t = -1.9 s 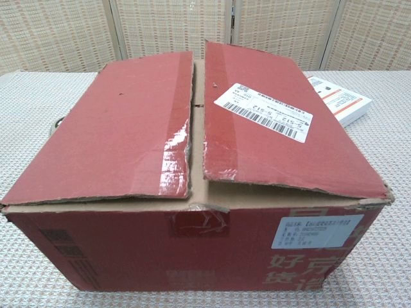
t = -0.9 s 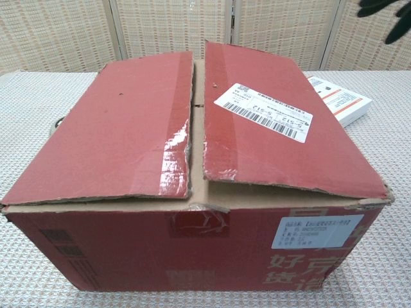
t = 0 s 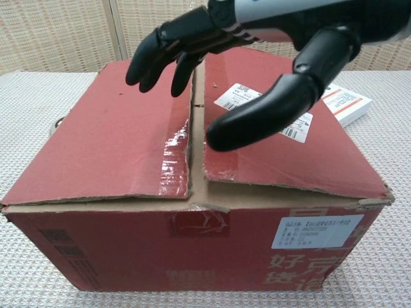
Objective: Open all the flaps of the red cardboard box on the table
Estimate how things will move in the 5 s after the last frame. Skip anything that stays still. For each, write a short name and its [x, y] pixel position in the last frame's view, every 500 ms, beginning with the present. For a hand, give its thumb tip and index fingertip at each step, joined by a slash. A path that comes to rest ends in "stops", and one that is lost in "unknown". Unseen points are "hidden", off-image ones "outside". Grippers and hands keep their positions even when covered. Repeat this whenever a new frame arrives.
red cardboard box: [198, 170] [198, 170] [200, 170] [206, 170] [210, 170] [210, 172] [210, 173] [210, 173] [209, 173] [196, 173] [186, 173]
left robot hand: outside outside outside outside outside [19, 71]/[76, 0] [92, 87]/[146, 37] [167, 94]/[203, 87] [208, 106]/[222, 126] [160, 61]/[169, 99] [71, 10]/[95, 35]
right robot hand: [208, 138]/[128, 82] [183, 167]/[164, 131] [194, 118]/[189, 98] outside outside outside outside outside outside outside outside

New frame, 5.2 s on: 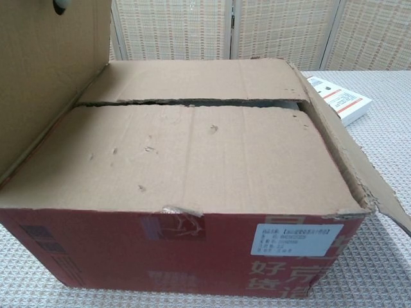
left robot hand: [32, 0]/[62, 8] outside outside [0, 6]/[22, 15] [0, 13]/[26, 26] [0, 12]/[30, 26] [0, 10]/[30, 23] [0, 12]/[37, 24] [0, 16]/[55, 30] [15, 25]/[73, 35] [52, 27]/[110, 63]
right robot hand: outside outside outside [345, 101]/[300, 29] [248, 114]/[214, 35] [237, 108]/[206, 31] [245, 47]/[217, 0] outside [406, 3]/[379, 0] outside [393, 12]/[363, 0]

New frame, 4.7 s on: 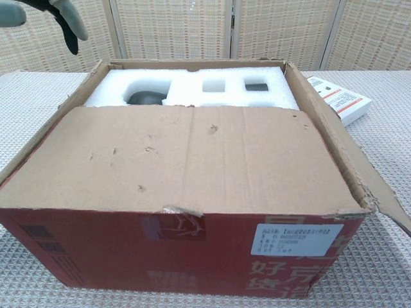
left robot hand: [25, 16]/[85, 39] [69, 35]/[127, 78] [90, 48]/[135, 97] [94, 34]/[142, 91] [67, 0]/[130, 47] [47, 0]/[106, 19] outside outside [0, 0]/[31, 0] [0, 0]/[30, 1] outside
right robot hand: outside [393, 12]/[363, 0] [401, 19]/[373, 0] [406, 33]/[376, 0] [393, 65]/[358, 1] [374, 100]/[319, 22] [395, 112]/[311, 28] [390, 68]/[322, 13] [366, 33]/[331, 7] [382, 120]/[352, 32] [404, 74]/[383, 26]

